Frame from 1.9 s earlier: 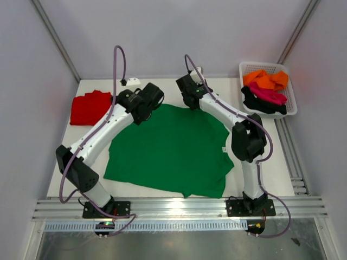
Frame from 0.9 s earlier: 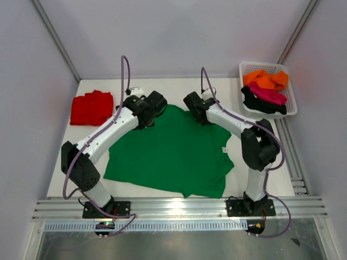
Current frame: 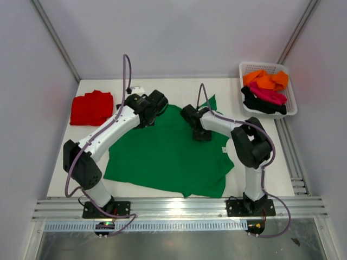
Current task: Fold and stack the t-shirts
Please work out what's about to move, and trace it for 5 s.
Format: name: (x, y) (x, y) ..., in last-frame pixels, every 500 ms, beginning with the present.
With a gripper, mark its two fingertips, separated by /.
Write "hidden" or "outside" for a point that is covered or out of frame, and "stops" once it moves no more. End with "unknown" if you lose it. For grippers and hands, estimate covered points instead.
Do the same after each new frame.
robot's right gripper: (201, 140)/(208, 140) (201, 134)/(208, 135) (204, 128)/(211, 129) (208, 117)/(215, 119) (213, 145)/(220, 147) (203, 111)/(211, 112) (205, 98)/(212, 96) (201, 105)/(207, 100) (198, 108)/(203, 104) (199, 104)/(205, 100) (201, 102)/(206, 98)

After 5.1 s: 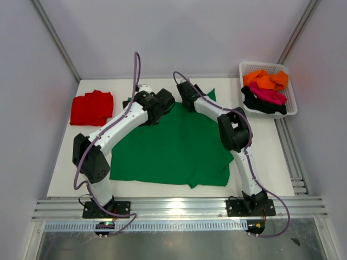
robot's right gripper: (201, 102)/(206, 98) (203, 107)/(208, 102) (203, 107)/(207, 104) (205, 103)/(205, 103) (202, 103)/(208, 99) (198, 106)/(204, 100) (200, 108)/(205, 103) (203, 106)/(209, 101) (206, 105)/(210, 101) (208, 104)/(208, 104) (211, 100)/(211, 100)

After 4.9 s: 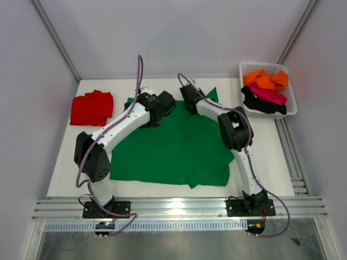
robot's left gripper: (127, 125)/(145, 124) (127, 126)/(145, 125) (120, 114)/(136, 108) (128, 119)/(141, 110) (131, 115)/(141, 103) (132, 114)/(141, 102) (119, 130)/(128, 118) (110, 132)/(119, 118) (125, 116)/(134, 105) (126, 119)/(135, 108) (128, 117)/(131, 115)
robot's right gripper: (211, 102)/(211, 102) (208, 92)/(208, 92) (210, 100)/(210, 100) (211, 103)/(211, 103) (212, 103)/(212, 103) (214, 103)/(214, 103) (214, 106)/(214, 106) (212, 108)/(212, 108) stops

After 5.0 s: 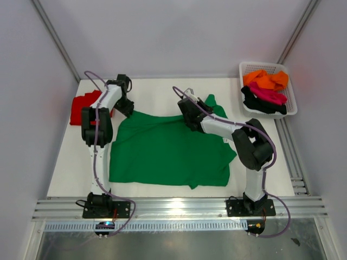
robot's left gripper: (128, 117)/(131, 115) (127, 118)/(133, 112) (131, 112)/(136, 105) (132, 114)/(138, 109) (130, 117)/(134, 113) (131, 117)/(131, 117) (127, 118)/(127, 118) (118, 102)/(118, 102) (115, 98)/(115, 98) (111, 100)/(111, 100) (111, 104)/(111, 104)
robot's right gripper: (212, 108)/(212, 108) (211, 108)/(211, 108) (211, 109)/(211, 109) (211, 108)/(211, 108) (210, 109)/(210, 109) (210, 109)/(210, 109) (211, 107)/(211, 107) (211, 103)/(211, 103) (215, 99)/(215, 99) (219, 95)/(219, 95) (218, 96)/(218, 96)

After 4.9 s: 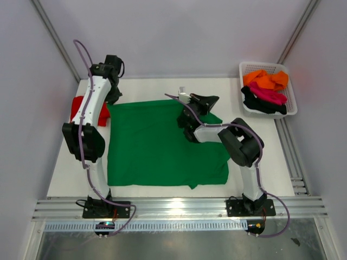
robot's left gripper: (110, 104)/(110, 104) (110, 104)/(110, 104) (109, 106)/(109, 106) (109, 108)/(109, 108) (112, 111)/(112, 111) (116, 112)/(116, 112) (116, 112)/(116, 112) (116, 115)/(116, 115) stops
robot's right gripper: (218, 96)/(218, 96) (217, 95)/(217, 95) (210, 104)/(211, 95) (208, 101)/(210, 91) (197, 66)/(211, 62) (181, 33)/(207, 33) (195, 98)/(213, 103) (199, 111)/(211, 121) (191, 110)/(202, 119) (192, 102)/(202, 112) (191, 104)/(201, 112)

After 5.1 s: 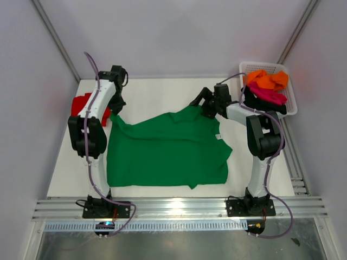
green t-shirt: (168, 148) (168, 148) (168, 148) (168, 148) (168, 146) (168, 145) (167, 142) (163, 138) (163, 141) (165, 149) (165, 152)
robot's left gripper: (115, 115)/(115, 115) (115, 114)/(115, 114) (114, 114)/(114, 114) (113, 115)/(113, 115) (113, 112)/(113, 112) (112, 111)/(112, 111) (109, 102)/(109, 102) (108, 93)/(108, 93) (111, 101)/(111, 101) (114, 121)/(114, 121) (113, 133)/(113, 133)
robot's right gripper: (191, 105)/(201, 113) (190, 103)/(200, 111) (191, 106)/(197, 111) (193, 109)/(194, 110) (204, 105)/(204, 105) (214, 100)/(214, 100) (218, 94)/(218, 94) (221, 91)/(221, 91) (222, 101)/(222, 101) (224, 118)/(224, 118) (224, 133)/(224, 133)

